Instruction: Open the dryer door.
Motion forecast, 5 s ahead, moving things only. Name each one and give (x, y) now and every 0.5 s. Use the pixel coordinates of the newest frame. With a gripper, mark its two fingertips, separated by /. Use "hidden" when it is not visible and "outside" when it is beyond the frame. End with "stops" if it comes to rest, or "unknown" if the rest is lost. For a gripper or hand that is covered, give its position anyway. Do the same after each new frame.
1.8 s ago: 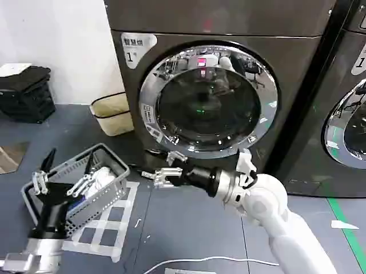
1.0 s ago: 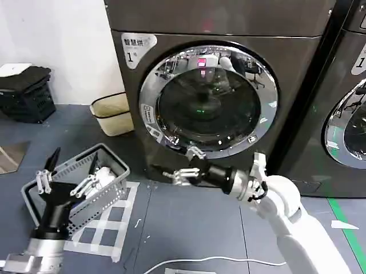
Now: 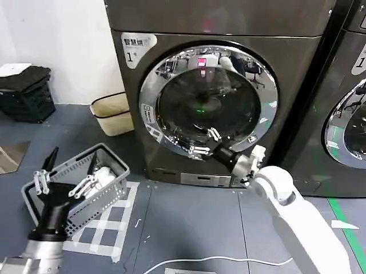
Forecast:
round chrome-rimmed dryer door: (208, 102) (208, 102) (208, 102) (208, 102) (208, 102) (208, 102) (208, 102) (207, 103) (207, 105) (207, 110) (206, 115)
left gripper: (58, 147)/(96, 152) (59, 148)/(97, 152) (60, 148)/(99, 153) (61, 149)/(100, 153) (61, 149)/(100, 154) (61, 149)/(99, 154) (60, 150)/(98, 154) (60, 150)/(98, 155) (61, 147)/(98, 153) (62, 140)/(97, 147) (64, 134)/(97, 140)
right gripper: (173, 143)/(193, 124) (168, 138)/(187, 120) (162, 133)/(181, 117) (156, 128)/(175, 114) (151, 124)/(169, 112) (147, 122)/(165, 110) (144, 121)/(161, 110) (140, 124)/(157, 112) (139, 131)/(155, 118) (142, 144)/(156, 127) (146, 156)/(157, 137)

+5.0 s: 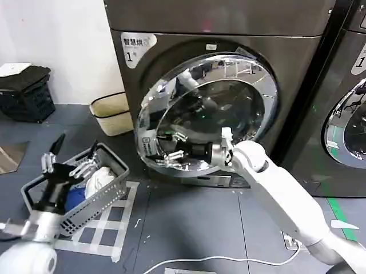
round chrome-rimmed dryer door: (206, 115) (211, 124) (215, 132) (221, 138) (226, 143) (265, 156) (303, 170) (329, 170) (337, 160) (339, 150) (341, 140)
left gripper: (64, 134)/(97, 140) (83, 122)/(112, 131) (102, 111)/(128, 122) (144, 115)/(165, 130) (188, 115)/(205, 142) (223, 124)/(239, 152) (258, 132)/(274, 162) (285, 134)/(303, 162) (297, 134)/(317, 159) (302, 134)/(325, 160) (308, 134)/(332, 160)
right gripper: (146, 156)/(157, 137) (156, 178)/(164, 146) (166, 200)/(170, 155) (189, 201)/(193, 171) (233, 187)/(237, 160) outside outside outside outside outside outside

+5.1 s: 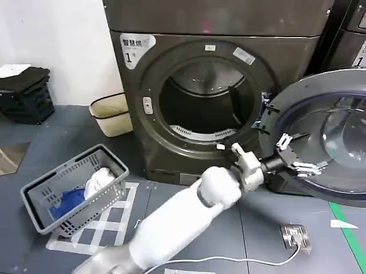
left gripper: (309, 134)/(334, 160) (229, 150)/(255, 168) (149, 165)/(175, 177) (103, 168)/(128, 172) (87, 171)/(103, 173) (73, 165)/(85, 165) (53, 167)/(64, 167) (48, 172)/(59, 171) (50, 176)/(59, 175) (52, 178)/(60, 178) (53, 178)/(61, 178)

